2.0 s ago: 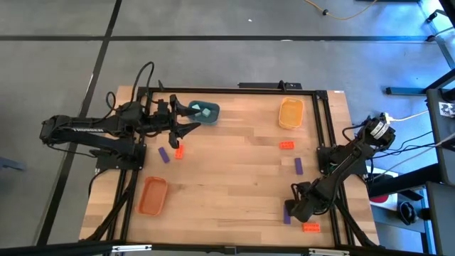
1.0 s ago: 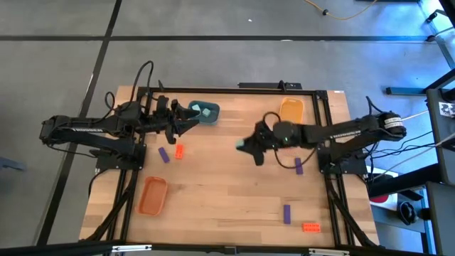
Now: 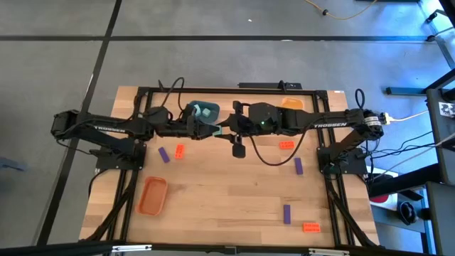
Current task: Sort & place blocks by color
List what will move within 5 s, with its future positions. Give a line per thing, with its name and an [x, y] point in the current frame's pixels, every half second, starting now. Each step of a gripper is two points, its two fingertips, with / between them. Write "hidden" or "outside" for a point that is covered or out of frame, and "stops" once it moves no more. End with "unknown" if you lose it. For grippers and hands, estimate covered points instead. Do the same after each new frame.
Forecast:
mint green cube: [217, 130] [215, 129] [216, 127] [202, 119] [188, 112] [199, 122] [209, 98] hidden hidden hidden [210, 117]
robot's left gripper: [220, 132]/[220, 129] [221, 133]/[220, 131] [220, 130]/[220, 129] [195, 104]/[196, 106] [193, 113]/[193, 117] [203, 122]/[203, 127] [210, 99]/[212, 103] [208, 114]/[212, 116] [206, 119]/[209, 122] [204, 118]/[209, 122] [204, 114]/[210, 118]
robot's right gripper: [216, 135]/[216, 127] [215, 135]/[215, 128] [219, 140]/[219, 125] [257, 140]/[260, 126] [256, 138]/[256, 128] [256, 139]/[256, 128] [256, 137]/[256, 125] stops

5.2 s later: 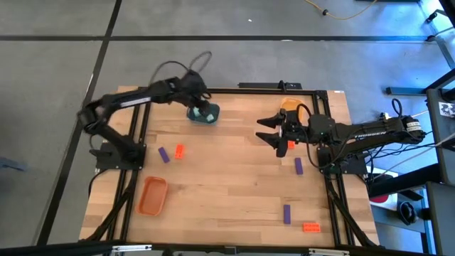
purple rectangular block: [299, 166] [299, 166] [299, 166] [299, 166] [299, 166] hidden hidden hidden [249, 129] [249, 129] [258, 109]
robot's left gripper: [204, 104]/[210, 108] [204, 107]/[205, 114] [201, 124]/[200, 133] [198, 120]/[199, 129] [196, 118]/[197, 127] stops
robot's right gripper: [256, 133]/[257, 121] [256, 133]/[257, 121] [256, 132]/[258, 120] [257, 134]/[262, 126] [292, 165]/[304, 162] [293, 168]/[305, 167] [297, 168]/[305, 168] [275, 167]/[278, 165] [247, 137]/[247, 132] [248, 134]/[248, 129] [249, 115]/[251, 111]

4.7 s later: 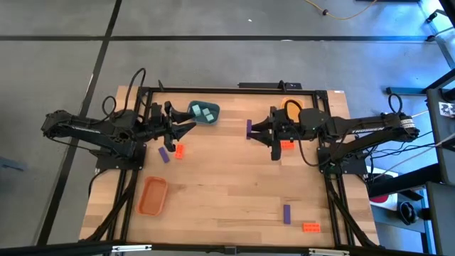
purple rectangular block: [249, 129] [264, 95] hidden hidden hidden [287, 114] hidden [287, 114] stops
robot's left gripper: [195, 115]/[196, 123] [195, 115]/[196, 123] [195, 115]/[196, 123] [195, 115]/[196, 123] [195, 115]/[196, 123] [195, 115]/[196, 123] [196, 116]/[196, 123] [196, 116]/[196, 123] [196, 116]/[196, 123] [168, 135]/[175, 135] [161, 150]/[169, 149]
robot's right gripper: [248, 134]/[248, 129] [262, 99]/[265, 97] [289, 115]/[293, 114] [288, 116]/[292, 116] [284, 114]/[290, 115] [283, 105]/[292, 105] [270, 122]/[270, 113] [271, 135]/[268, 122] stops

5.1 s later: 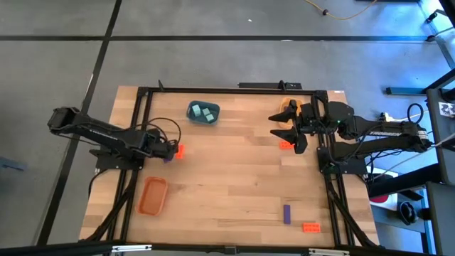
purple rectangular block: [164, 155] hidden hidden hidden hidden [215, 118] [229, 124] [239, 127] [242, 127] [242, 127] [247, 129]
robot's left gripper: [160, 150]/[167, 149] [158, 154]/[166, 151] [161, 156]/[167, 154] [163, 147]/[166, 146] [185, 118]/[188, 119] [209, 118]/[210, 121] [230, 123]/[231, 127] [240, 126]/[241, 130] [242, 127]/[243, 131] [243, 127]/[243, 131] [237, 122]/[238, 129]
robot's right gripper: [270, 131]/[269, 119] [270, 132]/[269, 119] [270, 132]/[269, 119] [270, 132]/[269, 119] [270, 129]/[268, 119] [254, 132]/[253, 122] [245, 132]/[244, 122] [243, 130]/[241, 120] [243, 127]/[242, 120] [242, 125]/[242, 121] [246, 125]/[246, 121]

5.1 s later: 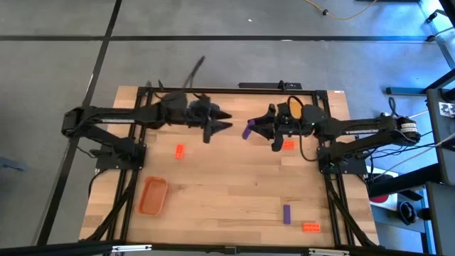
purple rectangular block: [248, 129] [261, 128] [269, 123] [276, 106] [289, 97] [294, 119] stops
robot's left gripper: [231, 118]/[232, 125] [202, 118]/[203, 127] stops
robot's right gripper: [249, 126]/[249, 122] [268, 125]/[268, 120] [269, 125]/[269, 120] [272, 97]/[275, 94] [292, 106]/[296, 105] [292, 115]/[296, 115] [291, 115]/[297, 115] [290, 114]/[297, 115] [290, 114]/[297, 114] [287, 107]/[294, 107] [271, 92]/[275, 89]

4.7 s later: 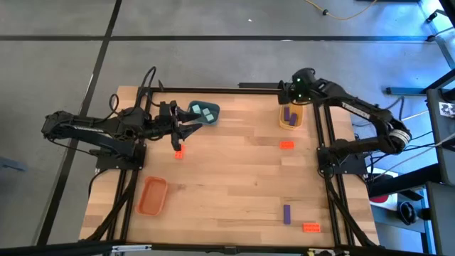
robot's left gripper: [201, 116]/[202, 124] [201, 116]/[202, 124] [201, 116]/[202, 124] [201, 115]/[202, 124] [201, 115]/[202, 124] [201, 114]/[202, 123] [201, 114]/[202, 123] [201, 115]/[202, 123] [201, 119]/[203, 125] [172, 144]/[180, 147] [173, 146]/[181, 148]
robot's right gripper: [285, 96]/[292, 95] [266, 104]/[266, 99] [266, 123]/[263, 114] stops

